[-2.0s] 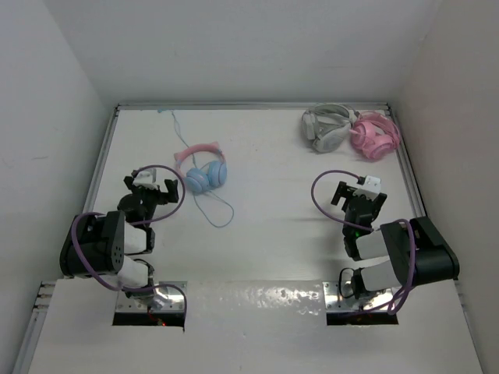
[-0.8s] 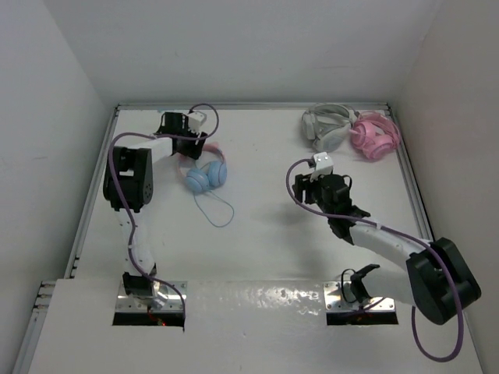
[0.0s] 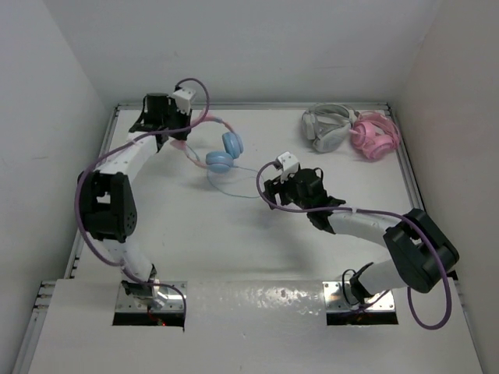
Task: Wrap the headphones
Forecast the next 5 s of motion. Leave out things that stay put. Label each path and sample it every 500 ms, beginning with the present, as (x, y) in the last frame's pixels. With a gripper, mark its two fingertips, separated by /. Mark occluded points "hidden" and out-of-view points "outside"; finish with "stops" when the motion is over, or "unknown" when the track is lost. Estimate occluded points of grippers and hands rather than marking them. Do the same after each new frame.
pink and blue cat-ear headphones: (212, 144) (216, 140) (217, 147) (213, 150) (212, 153) (212, 156) (212, 155) (213, 158) (216, 169) (221, 175) (221, 177)
robot's left gripper: (190, 129)/(192, 130) (192, 124)/(195, 125) (193, 130)/(195, 131) (190, 139)/(192, 140) (184, 141)/(187, 142) (185, 144)/(188, 145) (185, 142)/(188, 143) (188, 145)/(191, 146) (187, 151)/(198, 156) (192, 153)/(203, 159) (195, 158)/(204, 163)
robot's right gripper: (263, 192)/(281, 181) (250, 186)/(268, 170) (259, 182)/(259, 181) (256, 178)/(270, 166) (225, 138)/(247, 125) (222, 150)/(241, 139) (221, 155)/(236, 144) (226, 155)/(237, 148) (231, 165)/(241, 157) stops

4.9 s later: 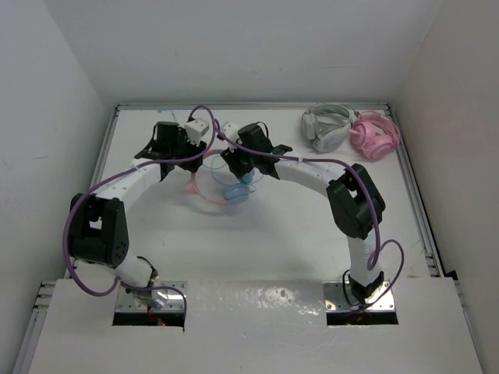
pink and blue cat-ear headphones: (223, 178) (215, 173) (206, 152) (199, 129) (200, 127) (194, 136) (199, 149) (204, 149) (208, 145) (208, 138) (206, 129)
robot's left gripper: (194, 157)/(203, 163) (199, 160)/(202, 162) (176, 141)/(179, 141) (177, 122)/(179, 123) (178, 123)/(181, 123) (164, 129)/(167, 129) (175, 145)/(178, 146) (186, 148)/(189, 148) (187, 143)/(189, 143) (187, 145)/(190, 145) (176, 123)/(179, 123)
robot's right gripper: (231, 169)/(239, 160) (224, 167)/(239, 149) (250, 146)/(262, 132) (236, 164)/(253, 151) (230, 135)/(231, 134) (247, 184)/(248, 184) (215, 147)/(215, 147) (194, 175)/(195, 175) (188, 174)/(198, 164) (207, 200)/(216, 177) (238, 229)/(243, 206)

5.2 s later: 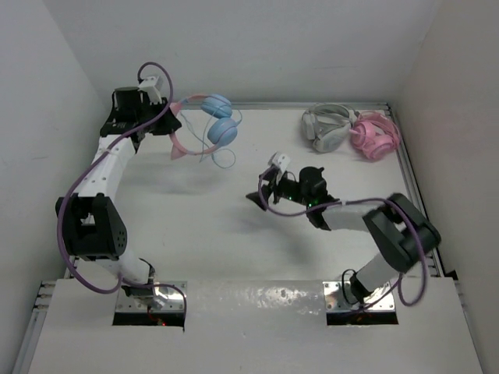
pink and blue cat-ear headphones: (205, 126) (203, 123) (201, 119) (200, 120) (220, 161) (220, 176) (216, 165) (211, 153) (208, 149) (203, 136) (203, 129)
robot's left gripper: (178, 124)/(181, 124) (179, 122)/(182, 121) (176, 119)/(180, 119) (175, 116)/(179, 116) (204, 147)/(206, 149) (201, 161)/(204, 163) (190, 150)/(193, 151) (185, 133)/(188, 135) (187, 139)/(191, 140) (165, 120)/(168, 121) (174, 122)/(178, 123)
robot's right gripper: (245, 195)/(257, 177) (224, 159)/(237, 147) (220, 161)/(231, 151) (229, 143)/(229, 142) (243, 116)/(244, 115) (245, 120)/(246, 120) (240, 148)/(240, 147) (240, 155)/(240, 155) (210, 162)/(210, 161) (217, 160)/(217, 159) (189, 166)/(190, 165)

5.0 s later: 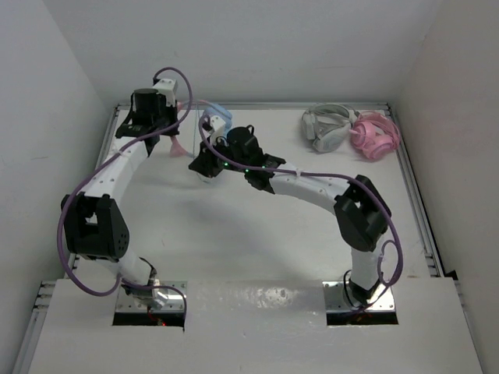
pink and blue cat-ear headphones: (203, 129) (204, 118) (203, 114) (203, 113) (206, 112) (211, 121) (218, 156) (223, 171) (221, 190) (218, 190) (222, 181)
robot's left gripper: (174, 122)/(178, 123) (176, 114)/(179, 114) (171, 107)/(175, 107) (171, 106)/(174, 107) (171, 104)/(174, 104) (182, 105)/(185, 106) (196, 145)/(199, 148) (202, 151)/(205, 154) (205, 170)/(207, 172) (198, 172)/(200, 174) (197, 164)/(200, 166)
robot's right gripper: (189, 166)/(190, 165) (212, 209)/(224, 186) (194, 179)/(209, 158) (211, 170)/(211, 169) (227, 188)/(227, 187) (219, 163)/(219, 163) (225, 137)/(225, 137) (232, 142)/(233, 142) (235, 125)/(235, 125) (242, 132)/(242, 132) (249, 156)/(250, 155)

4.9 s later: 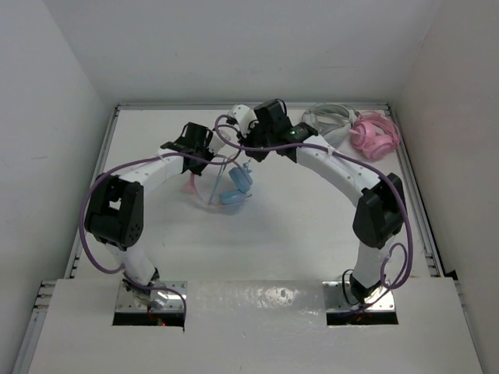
pink and blue cat-ear headphones: (221, 182) (223, 175) (223, 168) (222, 156) (221, 144) (221, 144) (221, 140) (217, 145) (217, 149) (217, 151) (220, 155)
robot's left gripper: (197, 166)/(199, 168) (204, 151)/(207, 153) (201, 155)/(204, 157) (199, 145)/(202, 146) (193, 138)/(196, 139) (193, 138)/(196, 139) (192, 133)/(195, 135) (190, 135)/(193, 137) (193, 139)/(196, 141) (193, 142)/(196, 144) (193, 145)/(198, 148)
robot's right gripper: (248, 153)/(248, 152) (249, 151)/(249, 151) (218, 178)/(218, 177) (205, 173)/(205, 173) (204, 174)/(205, 173) (213, 181)/(215, 180) (219, 193)/(228, 187) (233, 196)/(242, 187) (220, 149)/(243, 130) (226, 137)/(236, 127) (229, 141)/(239, 134)

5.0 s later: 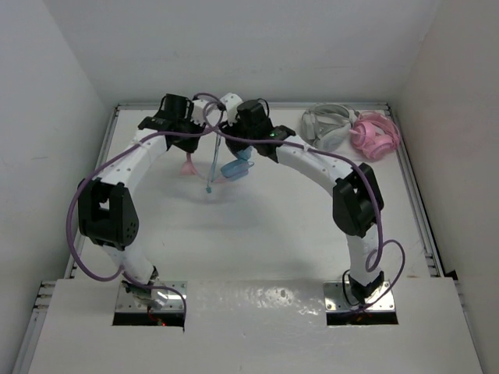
pink and blue cat-ear headphones: (220, 155) (235, 158) (281, 173) (343, 179) (370, 184) (381, 187) (362, 186) (378, 178) (392, 191) (391, 195) (377, 194)
robot's left gripper: (193, 145)/(198, 148) (192, 130)/(212, 142) (188, 125)/(209, 138) (187, 131)/(208, 143) (187, 132)/(207, 143) (184, 131)/(205, 143) (184, 133)/(205, 144) stops
robot's right gripper: (229, 141)/(239, 134) (249, 151)/(259, 148) (298, 170)/(307, 173) (356, 185)/(364, 193) (392, 194)/(399, 205) (396, 198)/(403, 208) (374, 191)/(382, 200) (394, 186)/(402, 196) (406, 201)/(413, 212) (405, 205)/(411, 216) (391, 204)/(398, 214)

